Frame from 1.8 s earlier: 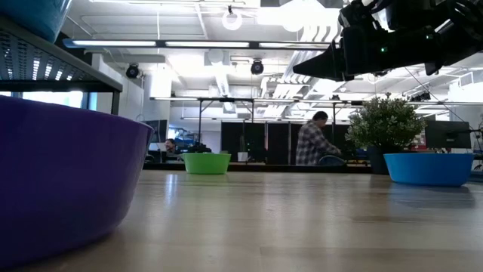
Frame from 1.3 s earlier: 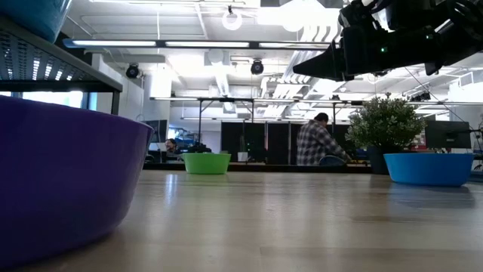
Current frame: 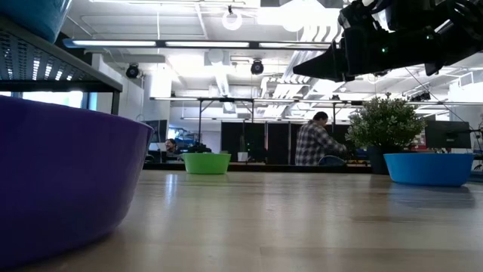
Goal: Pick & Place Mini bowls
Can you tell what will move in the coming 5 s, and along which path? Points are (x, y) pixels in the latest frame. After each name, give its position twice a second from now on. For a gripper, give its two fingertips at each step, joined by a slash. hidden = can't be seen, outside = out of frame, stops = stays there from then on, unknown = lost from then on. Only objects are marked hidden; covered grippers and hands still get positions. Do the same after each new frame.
robot's left gripper: outside (177, 21)/(177, 21) (161, 2)/(160, 2) (139, 21)/(138, 21) (121, 13)/(121, 13) (118, 20)/(118, 20) (118, 20)/(118, 20) (118, 20)/(118, 20) (118, 24)/(118, 24) stops
robot's right gripper: (293, 70)/(293, 70) (293, 72)/(293, 72) (293, 72)/(293, 72) (293, 71)/(293, 71) (291, 86)/(291, 86) (379, 105)/(379, 106) outside outside outside outside outside

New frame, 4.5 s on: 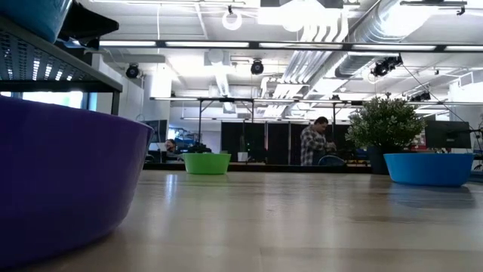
blue mini bowl: hidden hidden hidden (419, 42) (262, 134) (243, 145) (223, 156) (208, 165) stops
robot's left gripper: (117, 25)/(117, 25) (117, 25)/(117, 25) (117, 25)/(117, 25) (117, 25)/(117, 25) (118, 25)/(118, 25) (117, 25)/(117, 25) (119, 29)/(119, 29) (130, 40)/(130, 40) (157, 38)/(157, 38) (198, 43)/(198, 43) (219, 85)/(218, 83)
robot's right gripper: outside outside outside (392, 83)/(392, 83) (262, 146)/(263, 146) (232, 153)/(233, 153) (228, 153)/(229, 154) (227, 139)/(228, 140) (201, 113)/(201, 113) (281, 57)/(281, 57) (299, 46)/(299, 46)

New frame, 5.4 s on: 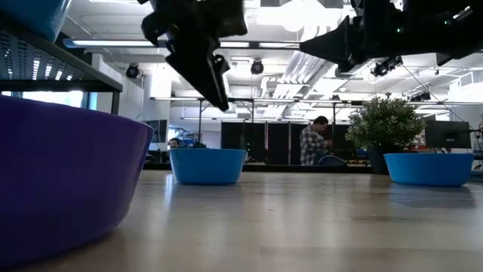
blue mini bowl: (208, 165) (208, 165) (211, 162) (221, 165) (213, 143) (197, 44) (125, 1) hidden hidden hidden hidden
robot's left gripper: (224, 109)/(218, 105) (222, 143)/(218, 143) (215, 163)/(211, 166) (209, 163)/(203, 165) (204, 152)/(204, 152) (182, 21)/(182, 21) outside outside outside outside outside

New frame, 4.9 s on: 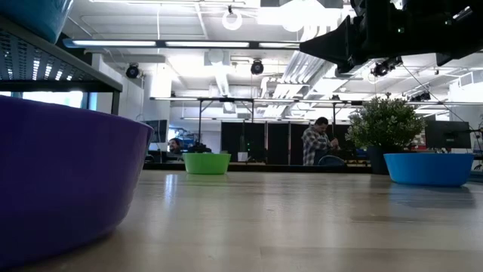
purple mini bowl: hidden hidden hidden hidden hidden hidden hidden hidden hidden (481, 166) (406, 168)
robot's left gripper: outside outside outside (213, 19)/(213, 19) outside outside (146, 5)/(146, 5) (138, 8)/(138, 8) (136, 14)/(136, 14) stops
robot's right gripper: (299, 47)/(299, 47) (299, 47)/(299, 47) (301, 48)/(301, 48) (301, 64)/(301, 64) (346, 44)/(346, 44) (367, 47)/(367, 48) (455, 47)/(442, 53) outside outside outside (334, 86)/(334, 87)

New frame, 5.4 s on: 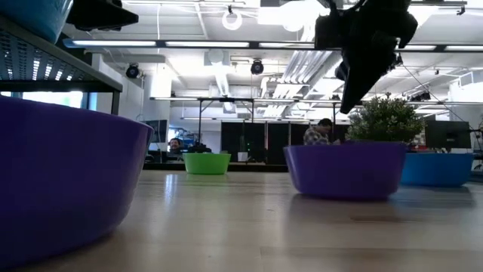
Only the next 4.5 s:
purple mini bowl: (346, 170) (346, 172) (346, 172) (275, 134) (216, 147) (204, 159) (202, 163) stops
robot's left gripper: (136, 17)/(136, 17) (136, 19)/(136, 19) (136, 20)/(136, 20) (136, 21)/(136, 21) (138, 24)/(138, 24) (139, 26)/(139, 26) (150, 40)/(150, 40) (173, 55)/(173, 55) (194, 64)/(194, 64) (204, 81)/(202, 80)
robot's right gripper: (344, 112)/(343, 113) (336, 134)/(334, 138) (325, 171)/(325, 172) (275, 136)/(275, 136) (223, 143)/(223, 143) (210, 143)/(214, 144) (253, 115)/(254, 115) (315, 68)/(315, 68) (320, 66)/(320, 66) (320, 67)/(320, 67)

